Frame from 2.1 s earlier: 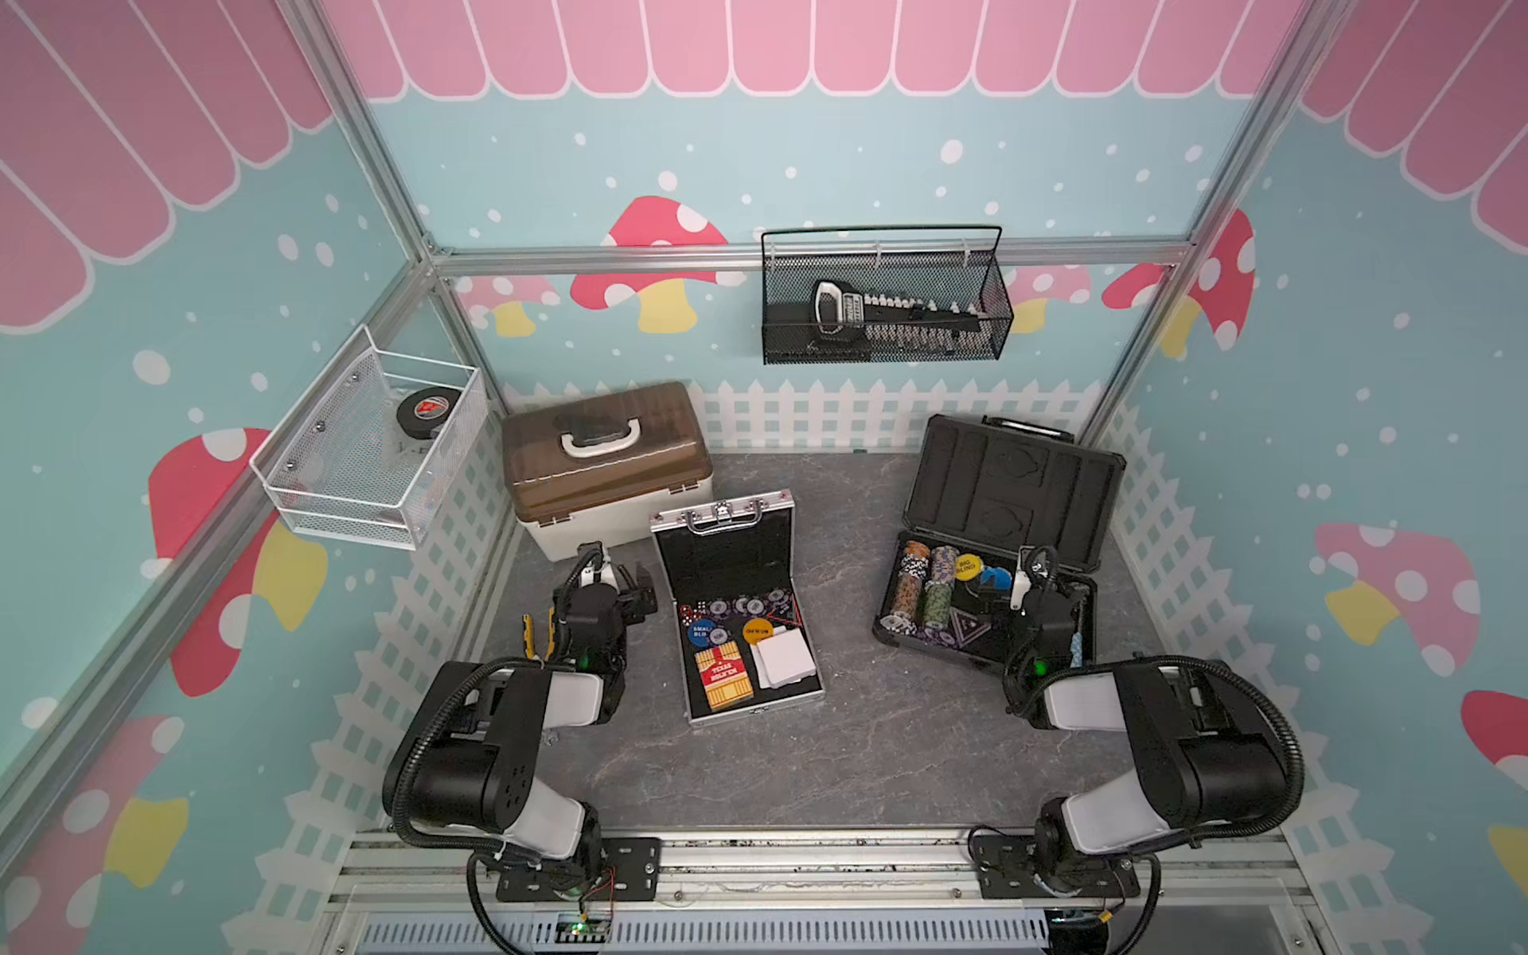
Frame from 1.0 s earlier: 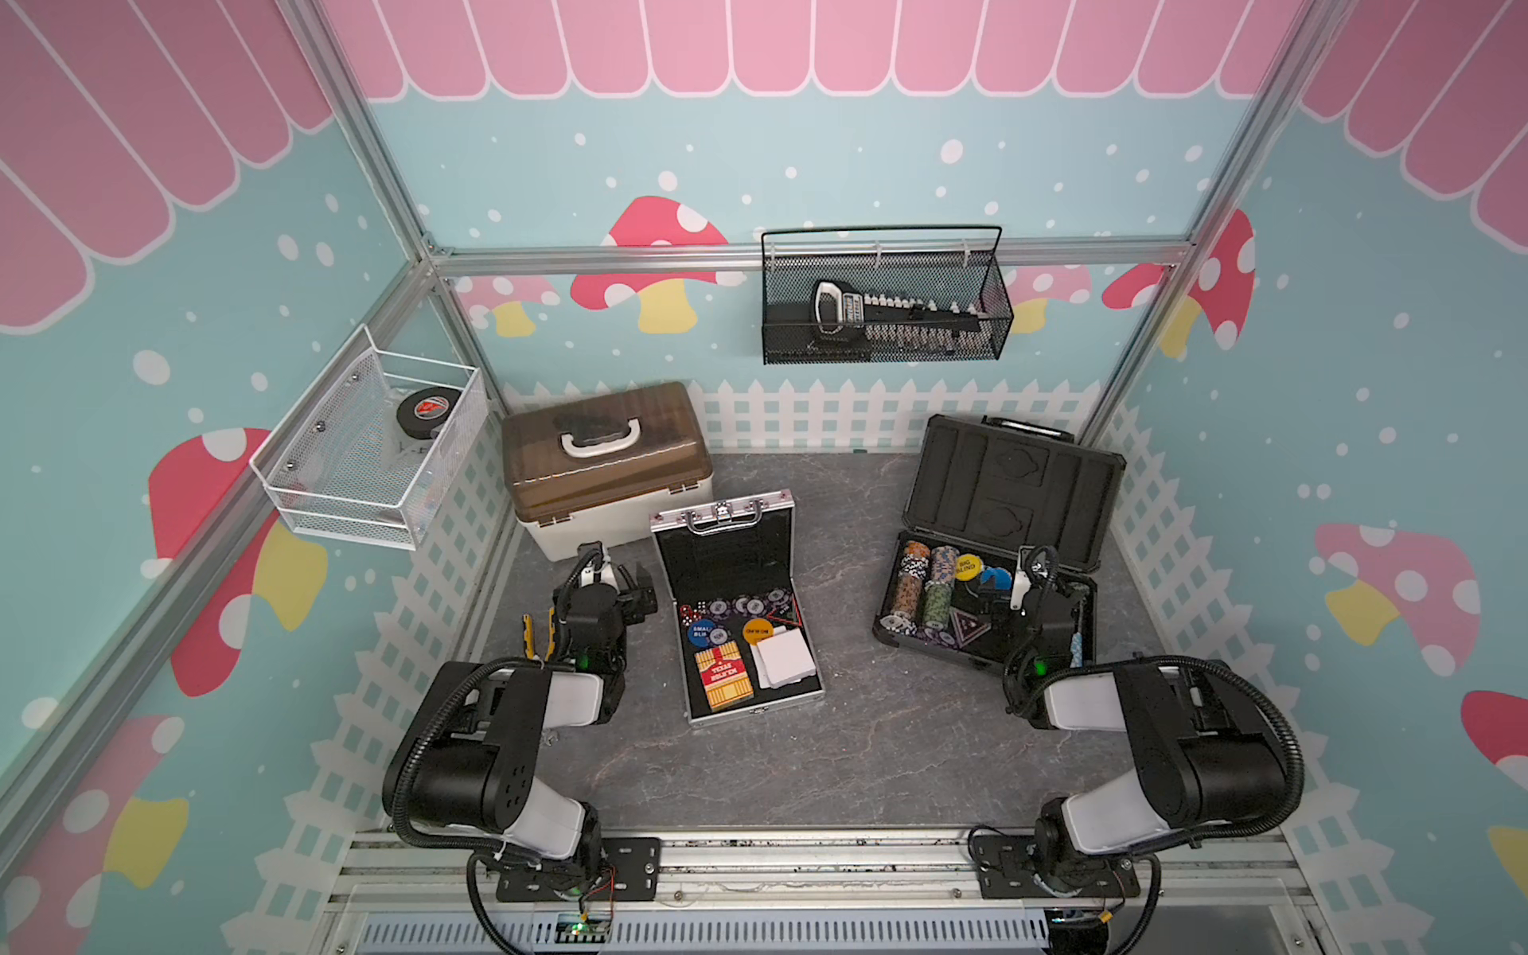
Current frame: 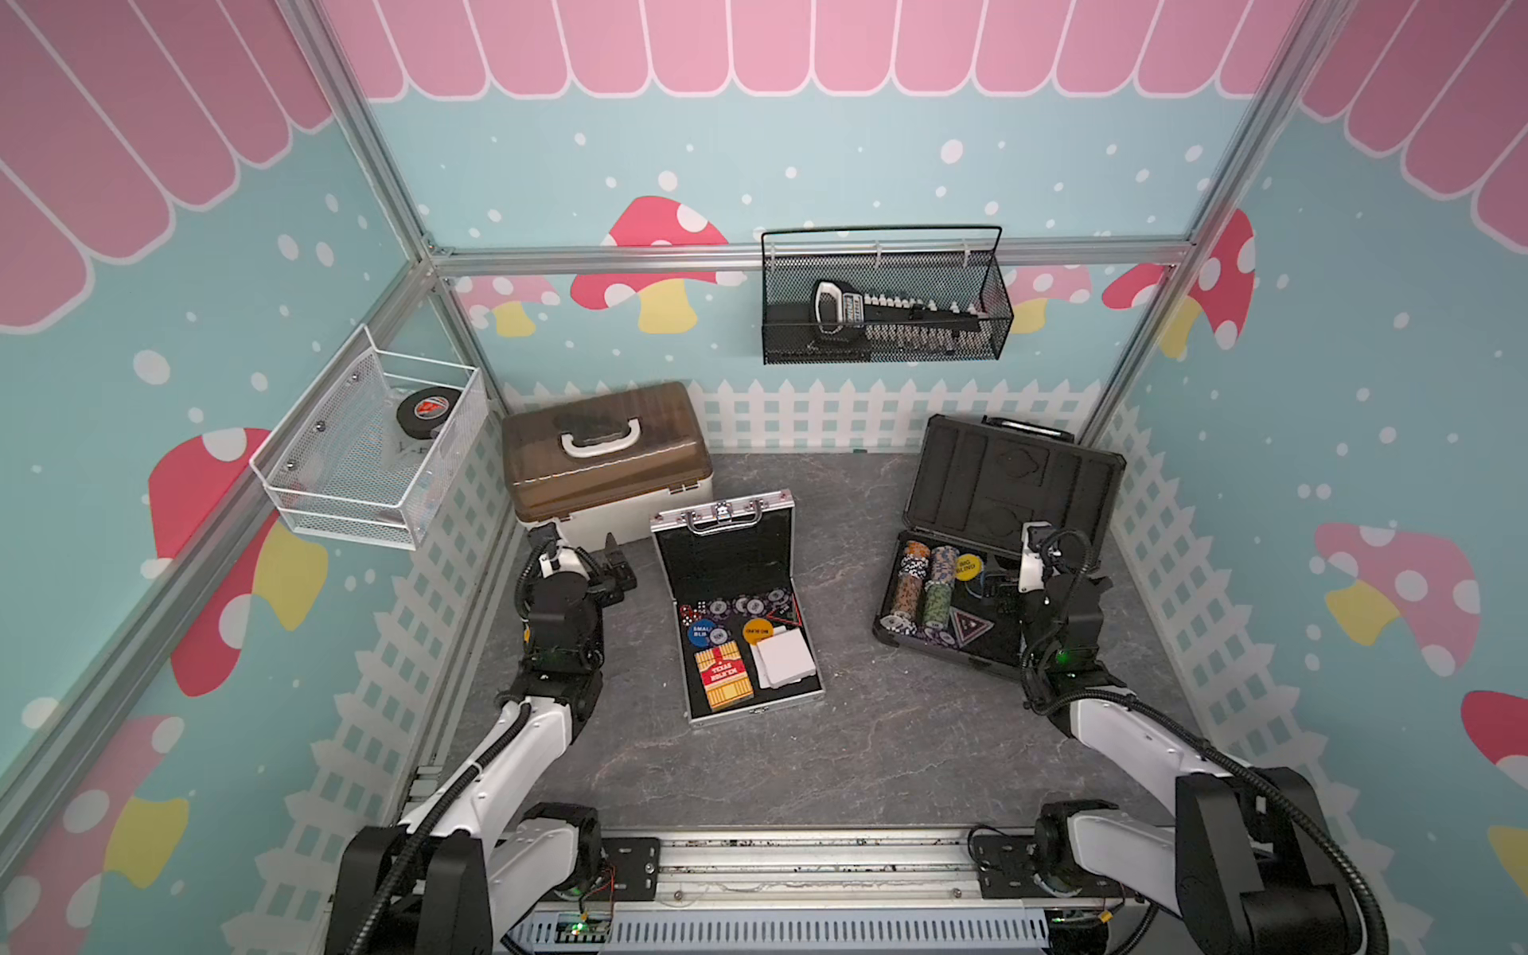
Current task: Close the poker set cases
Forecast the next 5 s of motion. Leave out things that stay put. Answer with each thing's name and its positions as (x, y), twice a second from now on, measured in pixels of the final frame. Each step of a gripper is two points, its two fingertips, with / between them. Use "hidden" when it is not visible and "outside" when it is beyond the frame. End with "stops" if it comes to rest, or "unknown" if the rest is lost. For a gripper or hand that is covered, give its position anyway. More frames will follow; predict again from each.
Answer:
robot's left gripper: (550, 558)/(610, 538) (612, 599)/(673, 584) (627, 656)/(688, 642) (641, 683)/(703, 672) (636, 698)/(697, 685) (647, 710)/(709, 704) (663, 709)/(722, 698) (673, 710)/(732, 701) (735, 708)/(794, 722) (752, 715)/(811, 737) (730, 721)/(790, 737)
robot's right gripper: (991, 555)/(1048, 554) (931, 543)/(989, 532) (847, 536)/(889, 513) (800, 529)/(829, 507) (783, 517)/(806, 499) (781, 515)/(791, 507) stops

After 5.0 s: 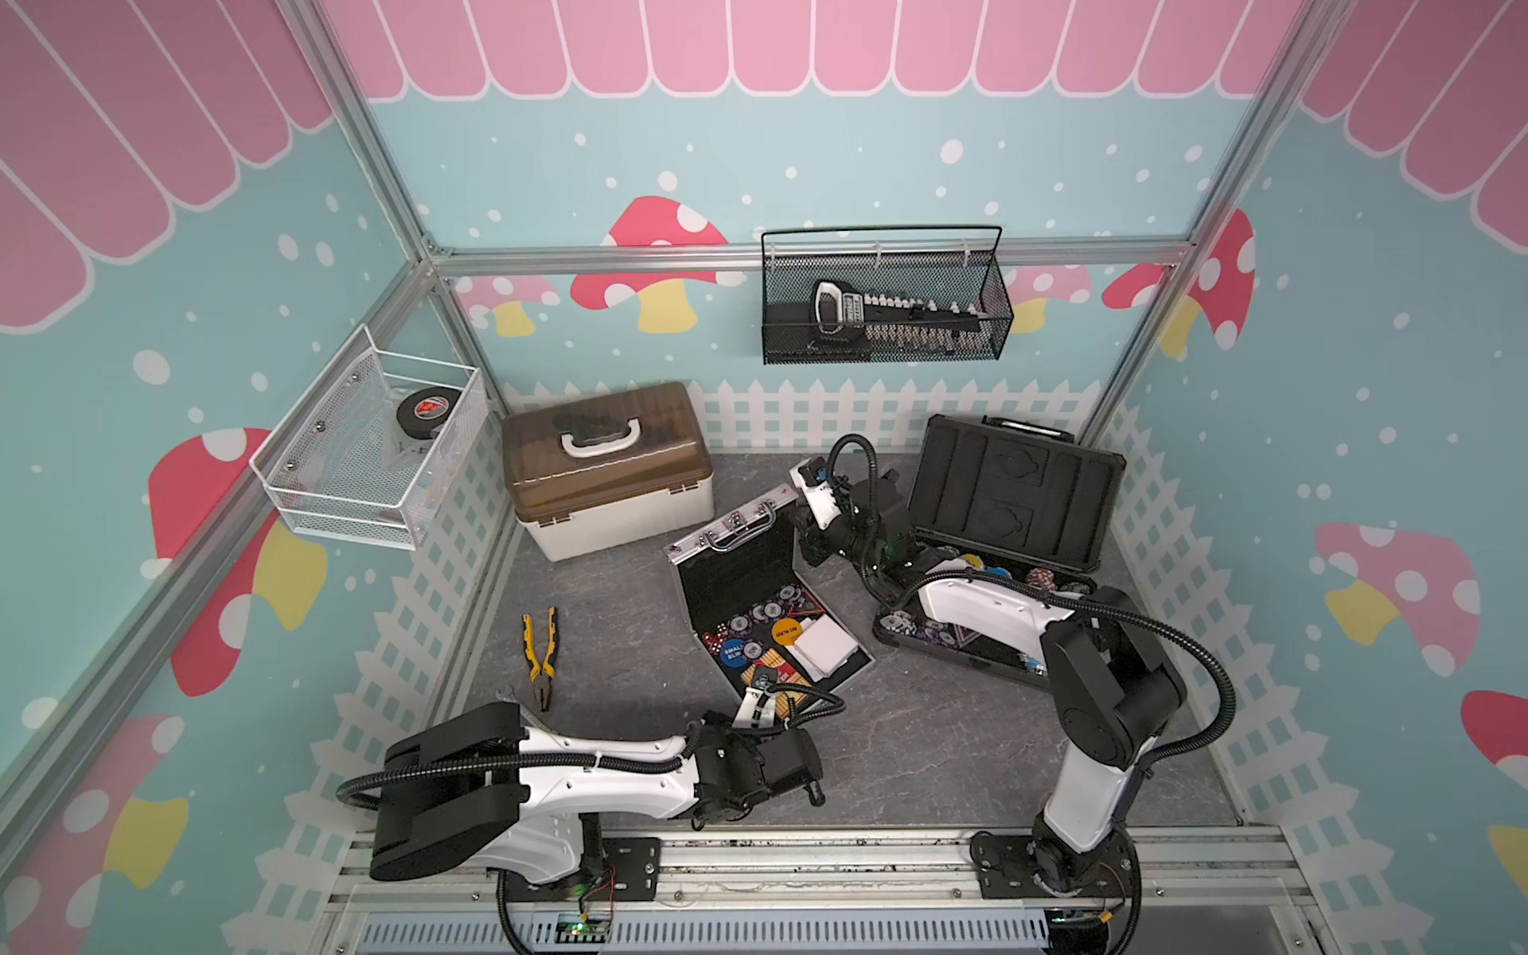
robot's left gripper: (730, 721)/(790, 737) (703, 711)/(763, 715) (673, 690)/(732, 686) (676, 684)/(734, 681) (670, 677)/(729, 671) (665, 673)/(724, 667) (679, 648)/(740, 644) (677, 631)/(737, 621) (666, 630)/(721, 610) (672, 624)/(723, 601) (689, 602)/(739, 581)
robot's right gripper: (787, 509)/(789, 508) (791, 509)/(793, 507) (801, 512)/(803, 511) (810, 529)/(813, 527) (809, 567)/(814, 565) (808, 610)/(819, 603) (812, 624)/(827, 615) (817, 629)/(832, 619) (796, 579)/(812, 569) (791, 595)/(814, 581) (787, 606)/(815, 589)

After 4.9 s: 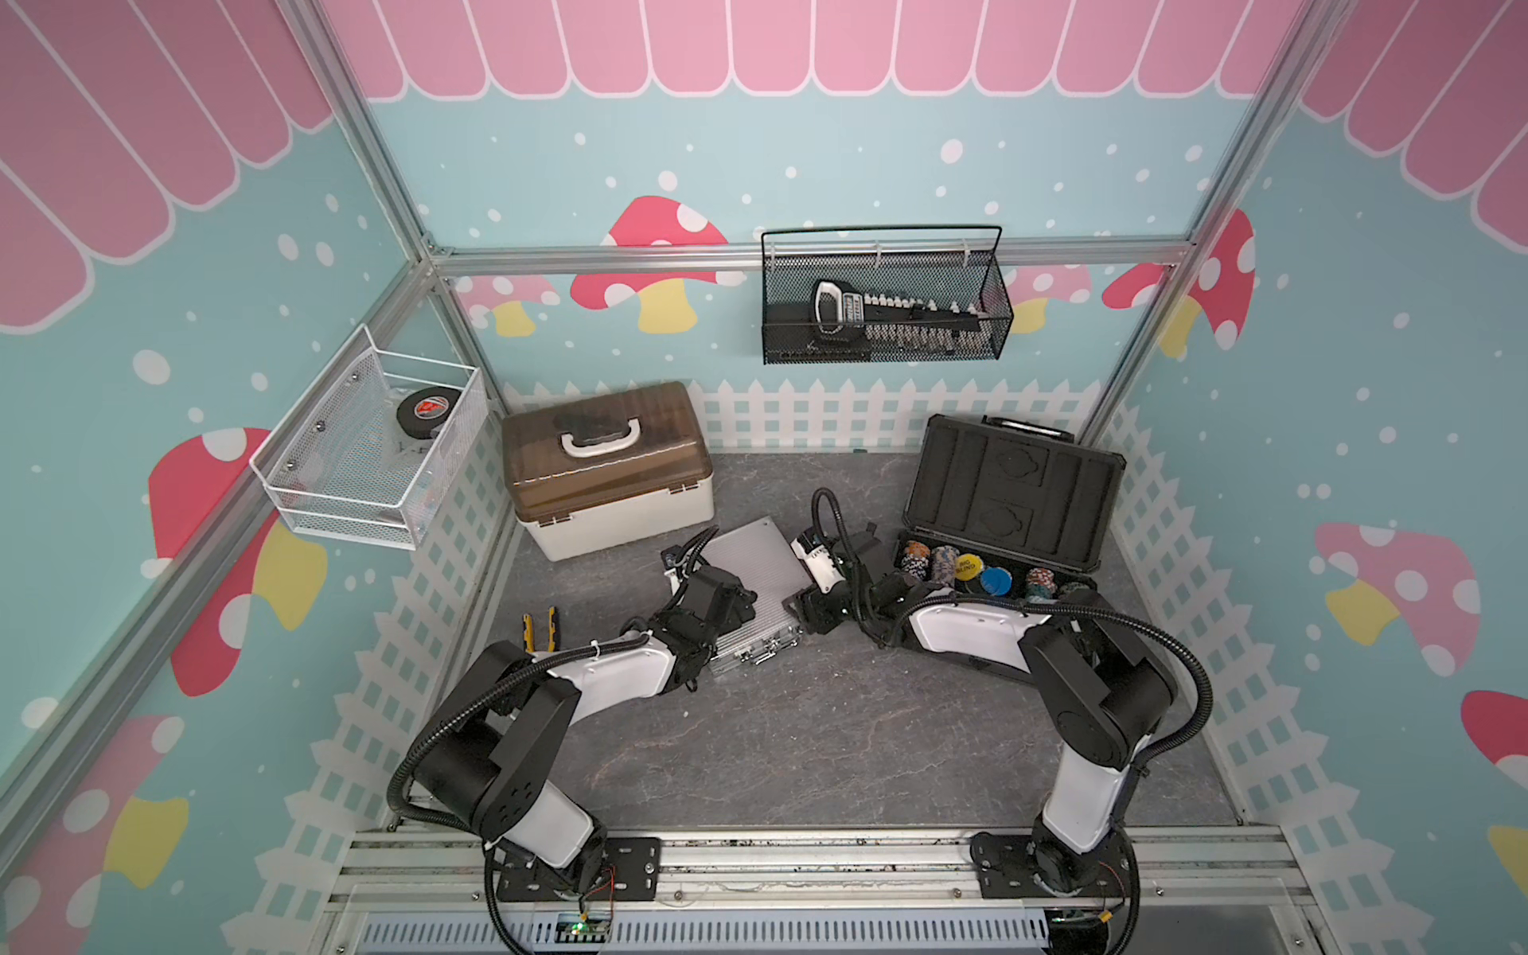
robot's left gripper: (687, 610)/(738, 589) (694, 578)/(744, 560) (699, 571)/(751, 558) (704, 569)/(759, 559) (712, 579)/(766, 570) (707, 575)/(757, 560) (708, 574)/(752, 558) (707, 576)/(741, 563) (712, 578)/(727, 572) stops
robot's right gripper: (785, 605)/(813, 588) (790, 611)/(817, 595) (802, 632)/(830, 613) (804, 638)/(831, 612) (798, 636)/(825, 604) (784, 641)/(802, 598) (769, 652)/(782, 605) (768, 650)/(781, 604) (765, 645)/(780, 600) stops

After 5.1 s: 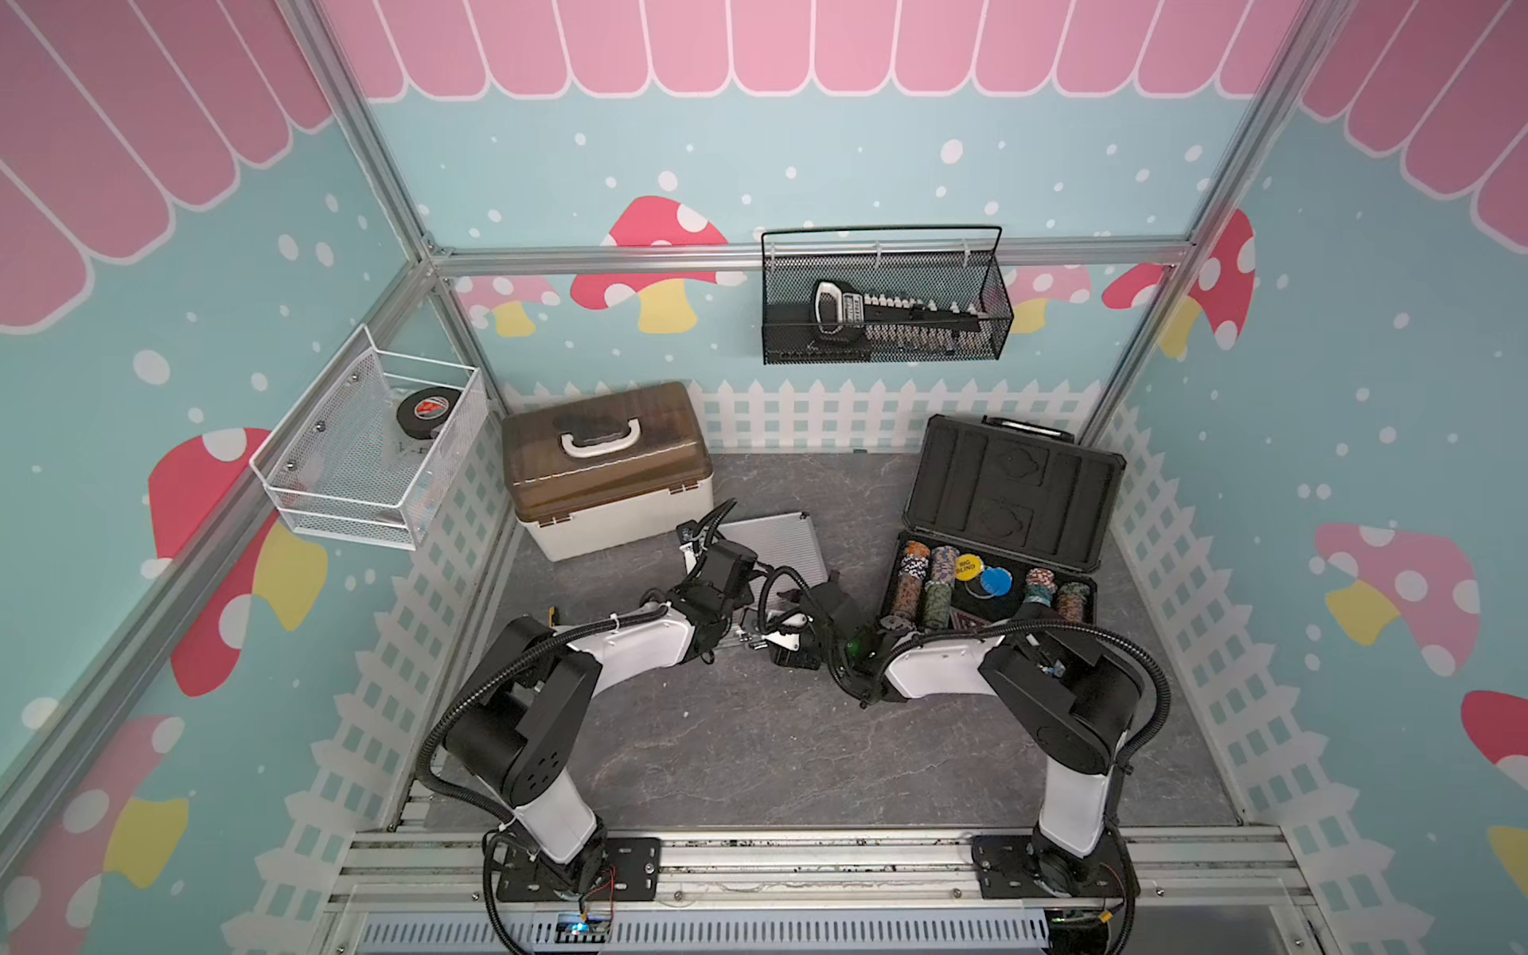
robot's left gripper: (720, 577)/(721, 577) (720, 577)/(720, 577) (715, 576)/(715, 576) (712, 576)/(713, 576) (715, 577)/(715, 577) (710, 583)/(721, 579) (674, 600)/(723, 583) (666, 607)/(720, 588) (702, 593)/(754, 577) stops
robot's right gripper: (770, 636)/(782, 596) (768, 626)/(774, 599) (764, 619)/(766, 602) (762, 613)/(763, 604) (763, 616)/(766, 600) (780, 608)/(797, 573) (790, 596)/(824, 555) (799, 568)/(841, 536) (792, 586)/(832, 555) (797, 581)/(838, 556) (782, 555)/(820, 535)

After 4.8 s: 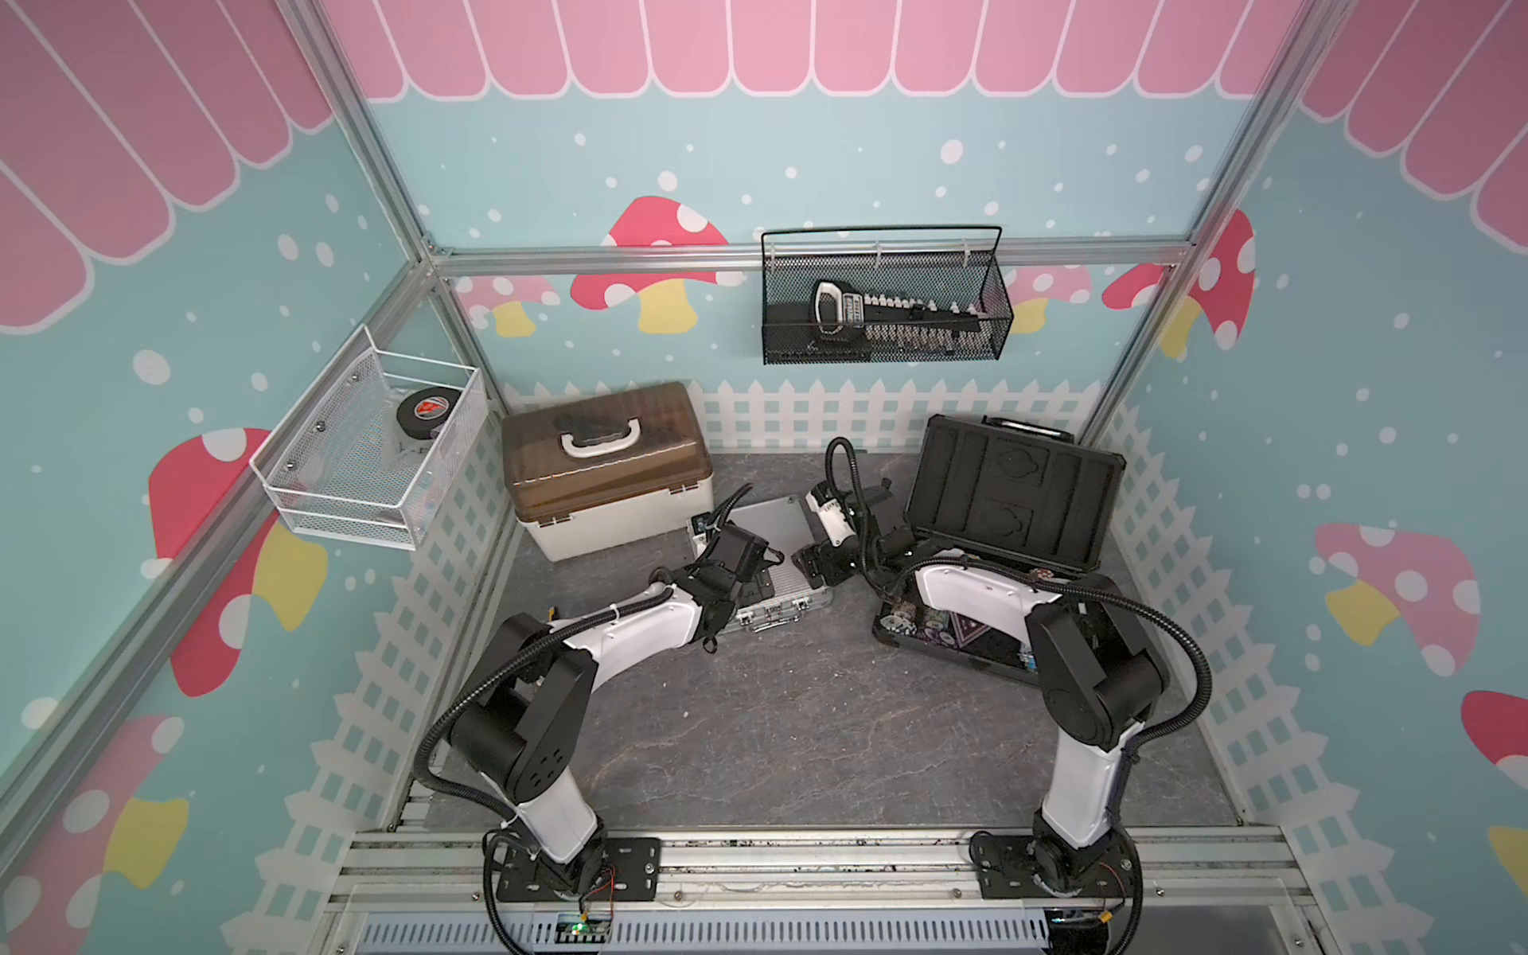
silver aluminium poker case: (762, 566) (762, 566) (745, 575) (691, 593) stops
robot's left gripper: (704, 588)/(756, 571) (677, 577)/(732, 556) (654, 571)/(711, 547) (656, 574)/(713, 551) (667, 579)/(724, 560) (745, 567)/(802, 564) (793, 582)/(848, 585) (820, 580)/(871, 588) (846, 587)/(886, 597) (867, 587)/(888, 592) (882, 593)/(884, 593)
robot's right gripper: (794, 558)/(835, 537) (776, 559)/(813, 539) (763, 572)/(794, 549) (718, 610)/(744, 582) (747, 586)/(783, 555) (869, 511)/(923, 497) (979, 501)/(1035, 506) (1032, 512)/(1089, 526) (1036, 512)/(1092, 528) (1035, 504)/(1091, 520) (1031, 500)/(1087, 516)

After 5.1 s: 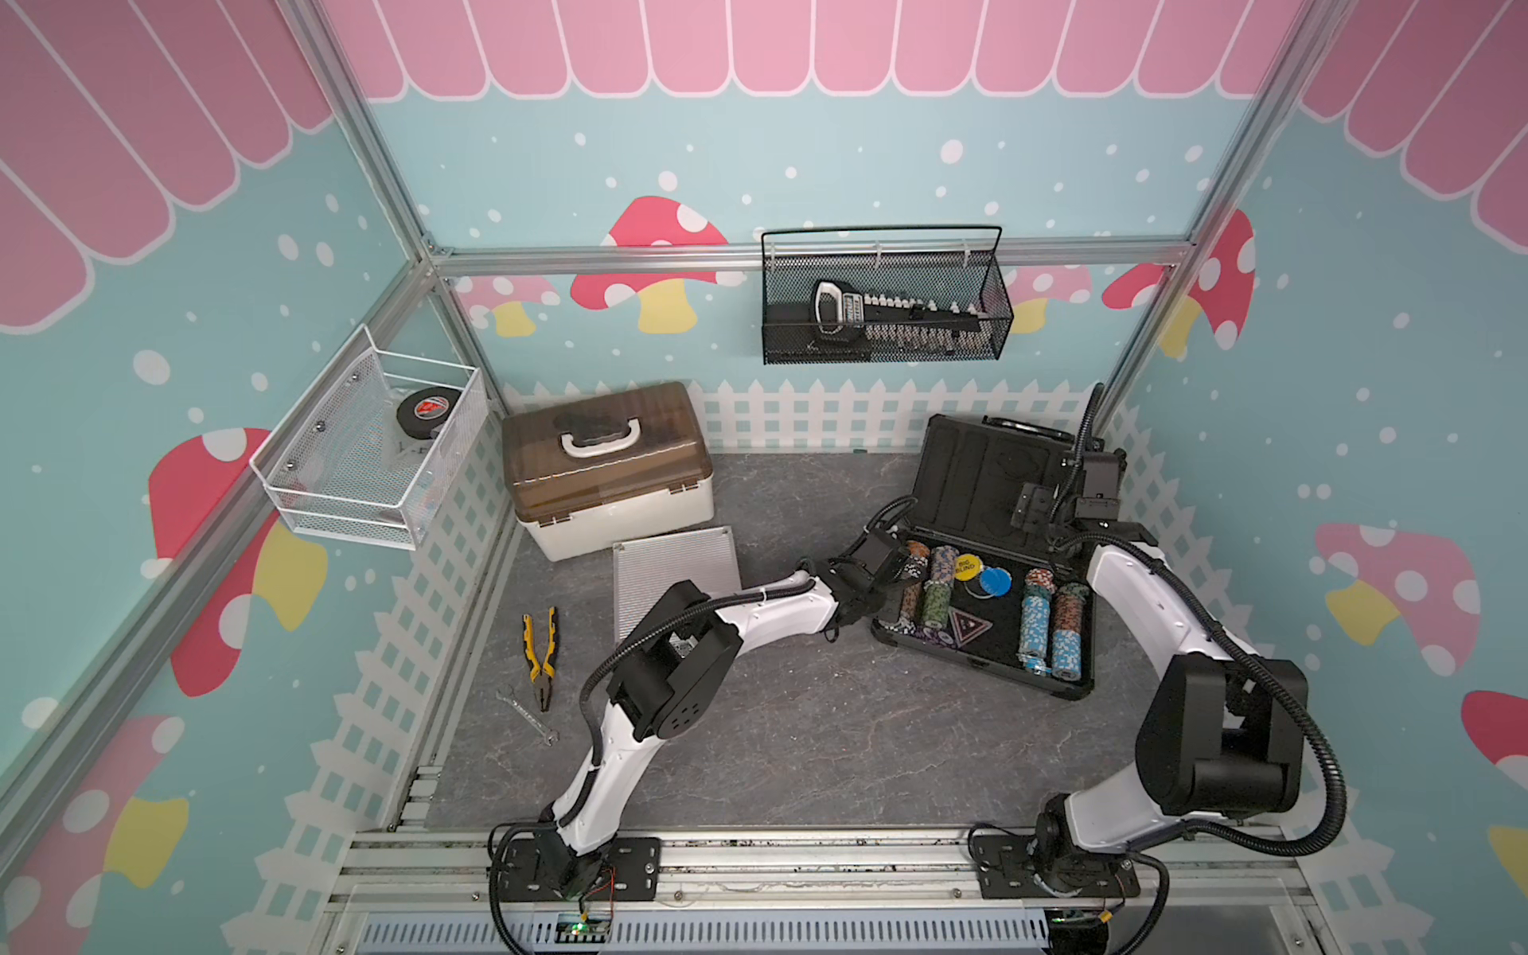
black plastic poker case: (996, 554) (955, 561) (924, 561) (909, 561) stops
robot's left gripper: (882, 593)/(883, 593) (839, 600)/(839, 600) (800, 608)/(801, 608) (787, 612)/(788, 612) stops
robot's right gripper: (1029, 500)/(1084, 516) (1012, 501)/(1067, 512) (1016, 499)/(1072, 510) (1012, 488)/(1063, 498) (999, 490)/(1045, 498) (998, 480)/(1033, 486) (997, 485)/(1022, 489) (1004, 482)/(1013, 483) (1007, 481)/(1015, 483) (1012, 485)/(1020, 486) (1017, 505)/(1025, 506)

